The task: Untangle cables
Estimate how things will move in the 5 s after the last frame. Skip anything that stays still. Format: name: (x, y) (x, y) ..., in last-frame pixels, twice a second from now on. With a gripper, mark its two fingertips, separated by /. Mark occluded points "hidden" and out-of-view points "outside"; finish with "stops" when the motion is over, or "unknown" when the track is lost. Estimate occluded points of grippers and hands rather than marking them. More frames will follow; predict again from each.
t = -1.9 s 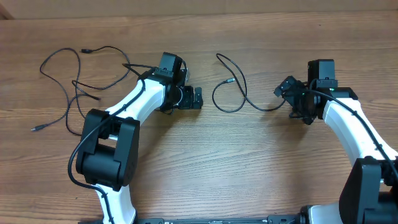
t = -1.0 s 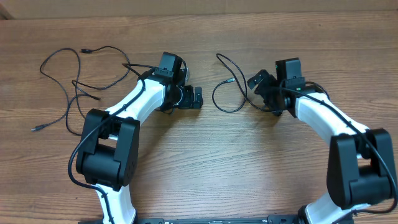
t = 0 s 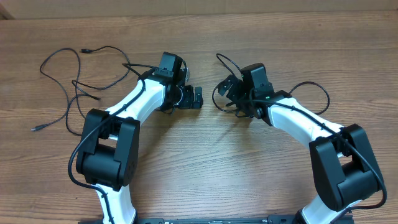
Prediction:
black cable with silver plugs: (262, 93) (262, 93) (262, 93) (262, 93) (262, 93) (262, 93) (262, 93) (262, 93) (247, 101) (236, 107) (236, 108)
robot's left gripper: (176, 105)/(201, 102) (176, 105)/(201, 103) (176, 104)/(201, 102) (176, 104)/(201, 102) (177, 104)/(201, 102) (177, 103)/(201, 101) (177, 103)/(201, 101) (177, 103)/(202, 101) (177, 103)/(202, 101) (172, 106)/(197, 104) (161, 107)/(186, 101)
robot's right gripper: (221, 87)/(241, 102) (236, 79)/(256, 94) (238, 77)/(259, 90) (233, 77)/(255, 85) (236, 74)/(260, 81) (235, 78)/(257, 83) (237, 84)/(254, 94) (233, 84)/(248, 97) (211, 97)/(227, 107) (200, 103)/(216, 112) (249, 81)/(260, 96)

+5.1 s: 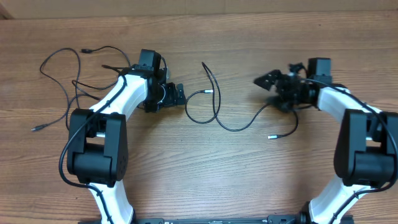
black cable with silver plugs: (236, 108) (238, 109) (238, 109) (238, 109) (238, 109) (228, 104) (218, 99) (202, 95) (163, 93) (123, 91) (107, 90)
robot's left gripper: (164, 106)/(184, 101) (189, 115)/(189, 115) (193, 106)/(206, 104) (207, 113)/(226, 113) (206, 112)/(226, 112) (210, 115)/(219, 115) (210, 118)/(210, 118) (176, 65)/(176, 65) (70, 68)/(70, 68) (62, 89)/(63, 87) (86, 93)/(104, 74)
robot's right gripper: (258, 85)/(271, 100) (271, 86)/(288, 101) stops

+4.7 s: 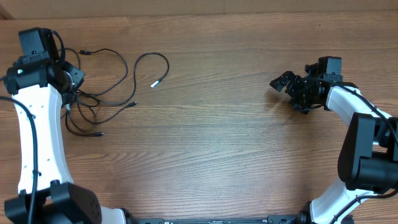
robot's left gripper: (69, 91)/(75, 83) (102, 93)/(122, 75) (141, 102)/(164, 89) (150, 101)/(173, 90) stops
robot's right gripper: (272, 85)/(290, 101) (272, 85)/(290, 101) (272, 85)/(290, 101) (272, 85)/(290, 101) (272, 85)/(290, 101) (272, 85)/(290, 101) (282, 71)/(301, 86) (297, 52)/(320, 65) (310, 54)/(335, 63) (311, 91)/(339, 98) (289, 120)/(316, 123)

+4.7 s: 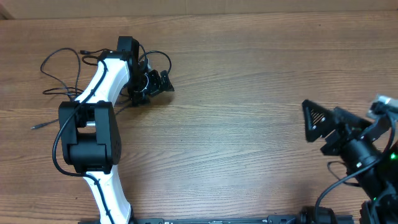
robot's right gripper: (304, 104)/(332, 109) (287, 134)/(313, 138) (294, 158)/(322, 157) (306, 180)/(336, 170) (298, 144)/(328, 129) (309, 141)/(345, 121) (298, 120)/(328, 117) (292, 123)/(320, 126) stops

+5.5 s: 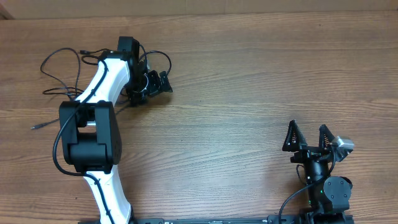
robot's left gripper: (149, 102)/(172, 90) (141, 85)/(168, 75) (124, 101)/(155, 97) (129, 101)/(158, 101) (130, 119)/(159, 121) (131, 136)/(159, 138) (129, 142)/(158, 144) (118, 130)/(150, 133) stops

